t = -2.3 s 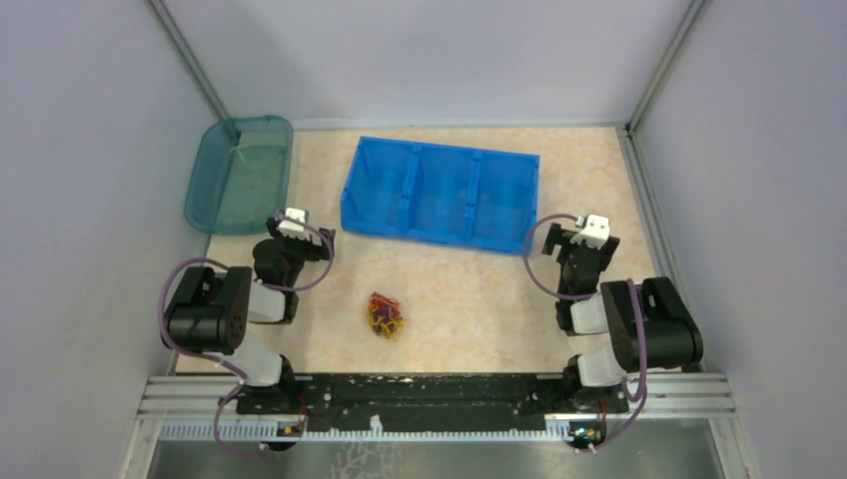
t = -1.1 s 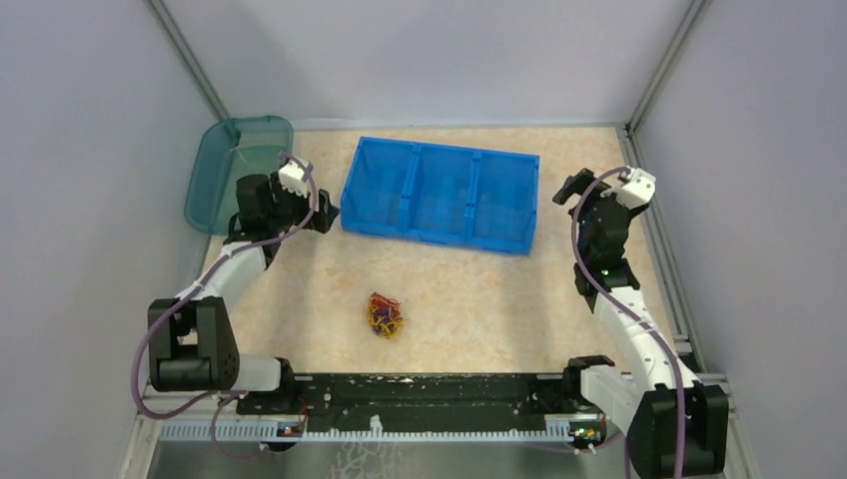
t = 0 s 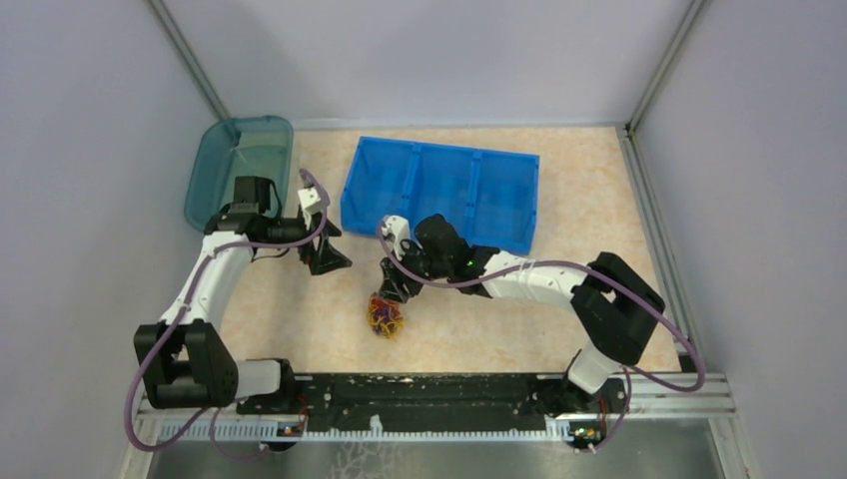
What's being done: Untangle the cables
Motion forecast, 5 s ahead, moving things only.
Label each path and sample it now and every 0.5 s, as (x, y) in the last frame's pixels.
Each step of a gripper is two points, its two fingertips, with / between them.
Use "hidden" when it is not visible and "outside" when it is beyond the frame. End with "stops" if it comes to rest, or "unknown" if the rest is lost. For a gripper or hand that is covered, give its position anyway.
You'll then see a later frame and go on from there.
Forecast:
tangled multicolour cable bundle: (385, 315) (385, 315) (385, 313) (383, 306) (372, 308) (364, 301) (372, 280) (371, 279) (368, 282) (371, 303) (373, 321)
yellow cable: (385, 320) (385, 320) (386, 319) (387, 312) (372, 315) (364, 309) (372, 285) (374, 284) (370, 287) (372, 310) (375, 330)
yellow cable: (386, 323) (386, 323) (387, 321) (387, 314) (371, 317) (363, 310) (370, 286) (373, 285) (369, 288) (371, 312) (375, 332)
robot's left gripper: (341, 234)/(351, 261) (341, 232)/(351, 261) (342, 240)/(351, 270) (359, 258)/(363, 290) (362, 273)/(363, 289) (361, 268)/(361, 268) (362, 251)/(362, 251) (361, 246)/(361, 246) (365, 255)/(366, 255) stops
robot's right gripper: (377, 296)/(385, 284) (377, 301)/(382, 294) (378, 293)/(379, 293) (362, 281)/(362, 281) (355, 276)/(355, 276) (361, 280)/(369, 262) (367, 263)/(385, 240) (358, 249)/(378, 228) (355, 251)/(374, 232) (372, 268)/(387, 244) (364, 263)/(378, 242)

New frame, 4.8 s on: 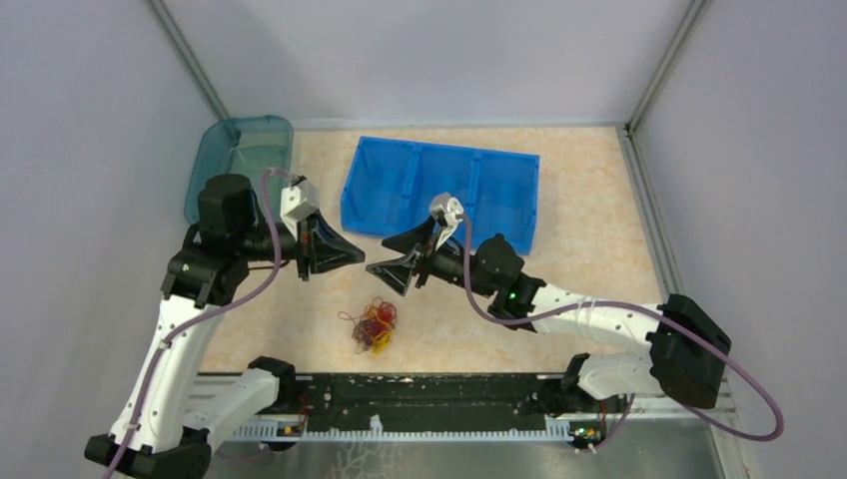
tangled multicolour cable bundle: (375, 324) (371, 316) (371, 316) (371, 317) (371, 318) (371, 311) (371, 293) (368, 294) (369, 300) (363, 295) (363, 294)
yellow cable: (379, 333) (371, 324) (371, 324) (371, 324) (371, 324) (372, 318) (374, 300) (370, 298) (370, 303) (364, 296) (365, 295)
yellow cable: (379, 336) (369, 327) (369, 327) (369, 327) (369, 327) (371, 320) (374, 302) (370, 300) (369, 305) (363, 298) (363, 297)
robot's left gripper: (365, 256)/(365, 256) (360, 272)/(362, 283) (345, 284)/(346, 301) (348, 268)/(346, 285) (354, 278)/(350, 294) (359, 291)/(358, 296) (357, 265)/(357, 265) (356, 260)/(356, 260) (357, 256)/(357, 256) stops
robot's right gripper: (367, 264)/(381, 241) (376, 267)/(391, 250) (402, 263)/(417, 252) (407, 258)/(422, 249) (411, 251)/(423, 244) (412, 250)/(422, 245) (413, 247)/(421, 242) (385, 254)/(396, 243) (363, 268)/(376, 249) (357, 264)/(370, 245) (354, 261)/(371, 239)

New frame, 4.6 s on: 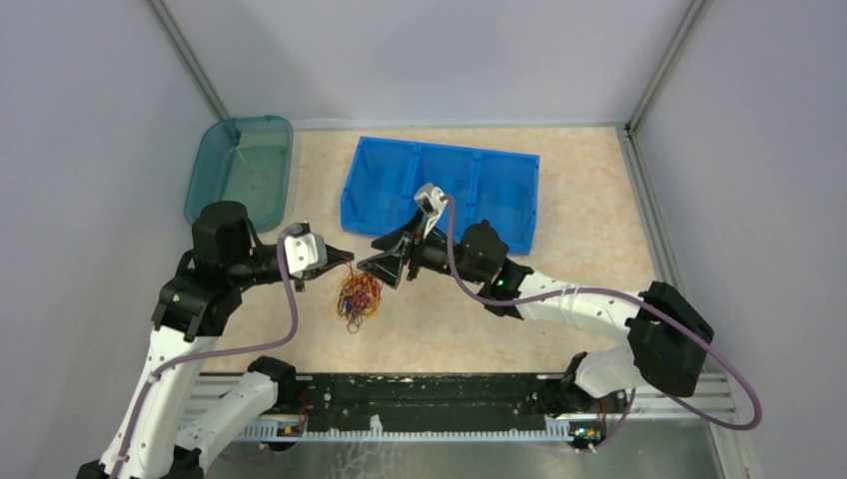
tangled multicolour cable bundle: (359, 298) (365, 292) (372, 274) (372, 275) (371, 274) (373, 270) (374, 258) (378, 249) (390, 245) (381, 266) (374, 284)
yellow cable: (360, 299) (367, 294) (369, 274) (368, 276) (367, 276) (370, 272) (371, 257) (374, 249) (386, 246) (378, 265) (372, 285)
yellow cable: (359, 300) (365, 295) (368, 276) (367, 277) (366, 277) (368, 273) (370, 258) (373, 250) (384, 247) (377, 266) (370, 286)
robot's left gripper: (355, 257)/(355, 257) (357, 253)/(357, 253) (357, 251)/(357, 251) (358, 252)/(358, 252) (360, 250)/(360, 250) (361, 251)/(361, 251) (367, 252)/(367, 252) (362, 235)/(362, 235) (360, 196)/(360, 196) (357, 224)/(357, 224) (363, 254)/(363, 254)
robot's right gripper: (357, 263)/(370, 243) (355, 255)/(375, 234) (358, 247)/(379, 227) (370, 261)/(390, 241) (362, 267)/(381, 245) (349, 256)/(370, 235) (340, 249)/(362, 229) (348, 262)/(369, 244) (354, 263)/(371, 250) (375, 273)/(400, 257) (365, 268)/(389, 250)

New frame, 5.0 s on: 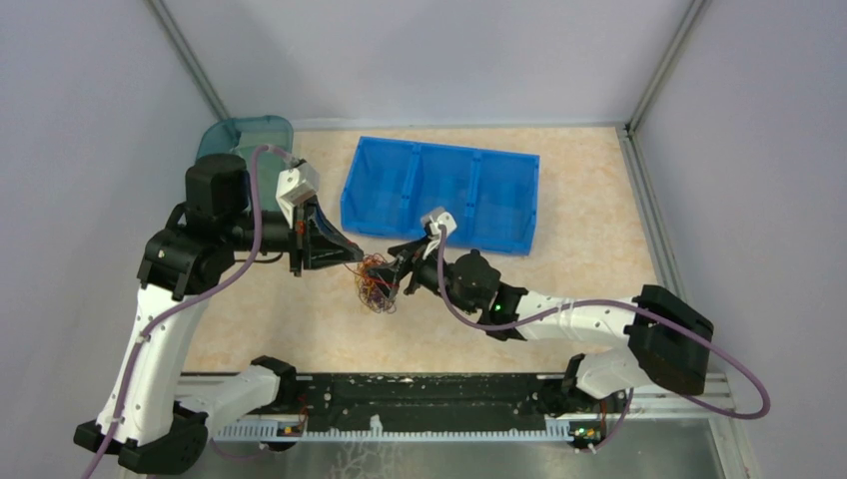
tangled multicolour cable bundle: (376, 283) (377, 287) (405, 271) (418, 275) (416, 289) (379, 324) stops
yellow cable: (373, 284) (378, 284) (406, 266) (418, 270) (425, 290) (387, 324) stops
yellow cable: (372, 286) (377, 286) (404, 267) (417, 271) (425, 292) (385, 327) stops
robot's left gripper: (363, 255)/(363, 255) (364, 256)/(364, 256) (358, 252)/(358, 252) (341, 271)/(341, 271) (327, 289)/(327, 289) (323, 282)/(331, 302) (326, 289)/(336, 328) (327, 255)/(337, 297) (349, 292)/(354, 324) (370, 311)/(370, 329) (371, 310)/(371, 310)
robot's right gripper: (363, 267)/(387, 249) (348, 249)/(368, 229) (377, 261)/(395, 249) (407, 261)/(425, 250) (398, 274)/(414, 261) (396, 283)/(415, 272) (386, 312)/(395, 307) (386, 291)/(386, 291) (390, 301)/(398, 297) (400, 304)/(410, 300) (401, 313)/(414, 308)

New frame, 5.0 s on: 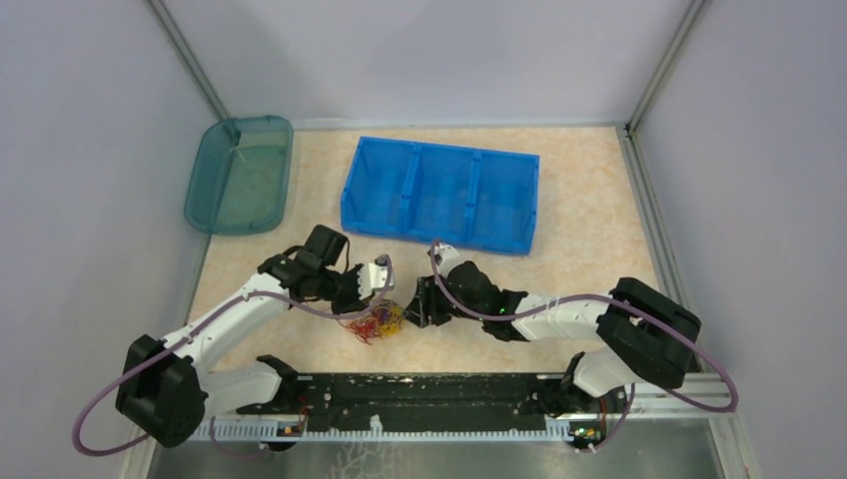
tangled multicolour cable bundle: (375, 322) (373, 322) (371, 322) (364, 290) (357, 249) (403, 265) (425, 279) (428, 286) (426, 289) (416, 293) (416, 294)
yellow cable: (386, 320) (385, 320) (383, 319) (396, 289) (413, 251) (487, 241) (501, 216) (448, 211) (400, 205) (376, 198) (381, 202)
yellow cable: (384, 324) (382, 324) (380, 323) (371, 292) (361, 252) (376, 263) (368, 300) (382, 331) (388, 340) stops
robot's left gripper: (369, 310)/(369, 310) (364, 314)/(364, 314) (361, 316)/(361, 316) (345, 279)/(345, 279) (291, 231)/(291, 231) (212, 232)/(212, 232) (251, 236)/(267, 272) (309, 222)/(324, 264) (380, 235)/(384, 268) (403, 237)/(404, 257) (407, 236)/(407, 236)
robot's right gripper: (401, 314)/(414, 309) (395, 318)/(403, 315) (389, 305)/(390, 305) (422, 277)/(422, 277) (491, 251)/(491, 251) (573, 223)/(574, 224) (551, 194)/(551, 195) (464, 189)/(464, 189) (400, 189)/(400, 189) (375, 179)/(375, 178) (393, 195)/(402, 184)

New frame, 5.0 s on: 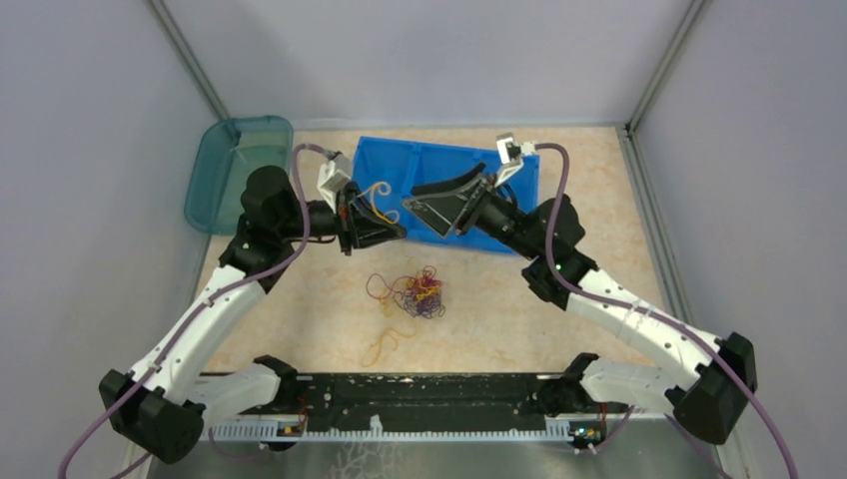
yellow cable: (381, 202) (360, 192) (340, 182) (325, 166) (354, 155) (380, 165) (381, 170) (385, 171) (380, 185) (372, 197) (365, 196)
robot's left gripper: (406, 232)/(406, 232) (396, 223)/(396, 223) (389, 201)/(389, 201) (355, 128)/(355, 128) (377, 117)/(377, 117) (385, 147)/(385, 147) (391, 164)/(391, 164) (398, 166)/(398, 166) (362, 185)/(362, 185) (359, 178)/(382, 185) (354, 230)/(365, 262)
robot's right gripper: (402, 199)/(411, 187) (420, 264)/(434, 238) (378, 261)/(387, 245) (374, 279)/(384, 269) (411, 254)/(430, 246) (447, 236)/(470, 233) (451, 235)/(474, 232) (451, 235)/(474, 233) (451, 238)/(474, 235) (448, 240)/(471, 236) (397, 282)/(421, 259)

